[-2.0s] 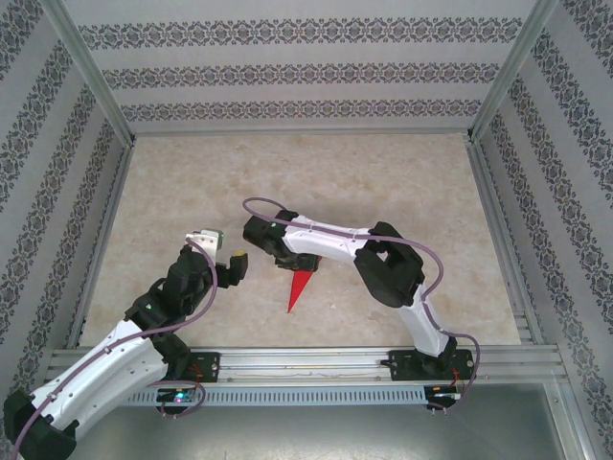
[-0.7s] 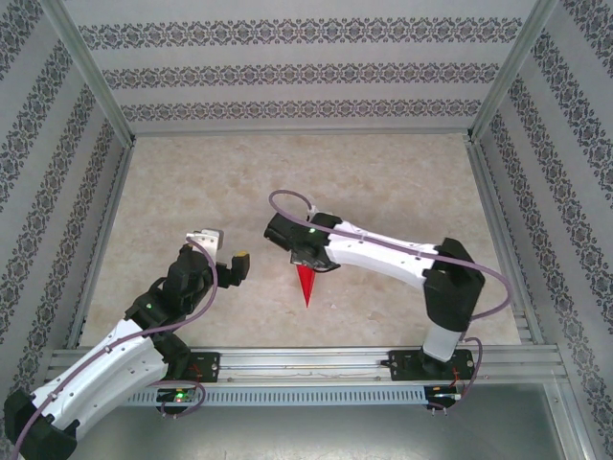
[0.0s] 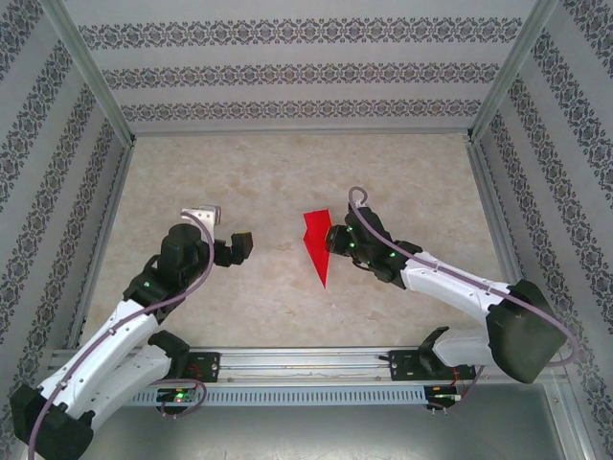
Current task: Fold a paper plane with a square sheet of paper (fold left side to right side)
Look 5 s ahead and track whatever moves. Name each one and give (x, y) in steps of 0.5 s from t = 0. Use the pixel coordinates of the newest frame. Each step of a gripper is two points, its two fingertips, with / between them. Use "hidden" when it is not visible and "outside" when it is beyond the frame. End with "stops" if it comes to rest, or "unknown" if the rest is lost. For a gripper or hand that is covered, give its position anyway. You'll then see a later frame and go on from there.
red folded paper plane: (319, 241) (297, 246) (296, 256) (300, 255) (303, 254) (303, 254) (303, 254) (303, 255) (316, 246) (323, 242) (328, 239)
robot's left gripper: (213, 228)/(247, 233) (229, 213)/(259, 223) (230, 226)/(259, 237) (228, 225)/(257, 237) stops
robot's right gripper: (329, 235)/(329, 235) (304, 241)/(304, 241) (305, 249)/(305, 249) (303, 248)/(307, 250) (306, 246)/(319, 250) (306, 254)/(314, 257) (300, 263)/(307, 266) (298, 266)/(300, 266) (310, 257)/(310, 257) (343, 249)/(343, 249) (341, 252)/(341, 252)

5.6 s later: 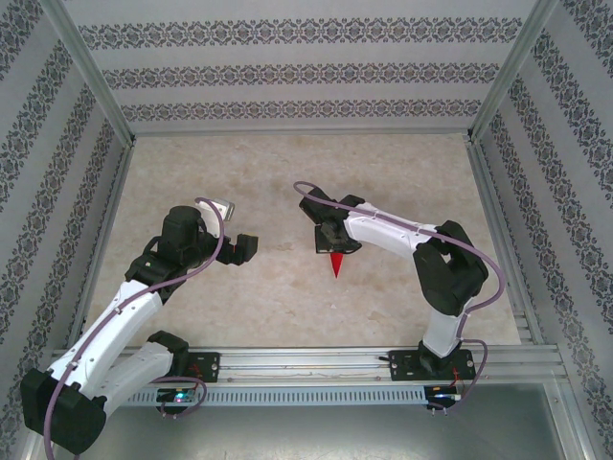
red folded paper plane: (334, 237) (334, 238) (333, 240) (332, 241) (331, 242) (330, 239) (326, 224) (322, 211) stops
robot's right gripper: (335, 246)/(335, 246) (334, 247)/(334, 247) (332, 251)/(333, 251) (329, 253)/(334, 253) (329, 256)/(334, 256) (326, 254)/(334, 254) (322, 233)/(334, 233) (317, 221)/(328, 220) (317, 221)/(328, 220) (317, 220)/(331, 219) (326, 217)/(349, 215)

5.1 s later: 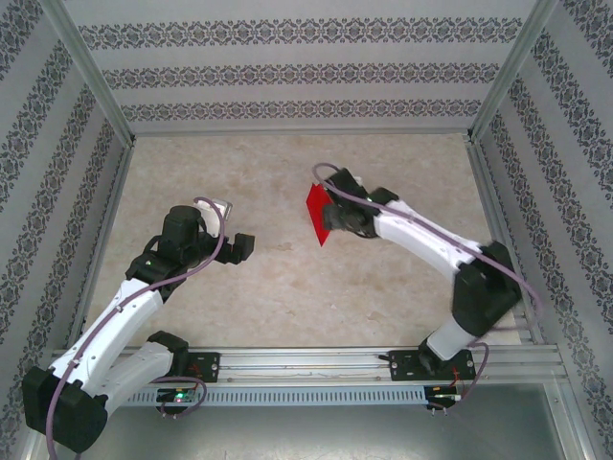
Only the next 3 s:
robot's left gripper: (219, 225)/(250, 237) (212, 222)/(244, 234) (202, 220)/(237, 230) (180, 214)/(218, 217) (181, 222)/(215, 225) (182, 217)/(215, 218) (180, 211)/(213, 212)
robot's right gripper: (333, 218)/(360, 216) (411, 226)/(448, 235) (408, 220)/(442, 225) (399, 216)/(431, 218) (400, 213)/(433, 215) (400, 213)/(433, 215) (400, 207)/(432, 209)

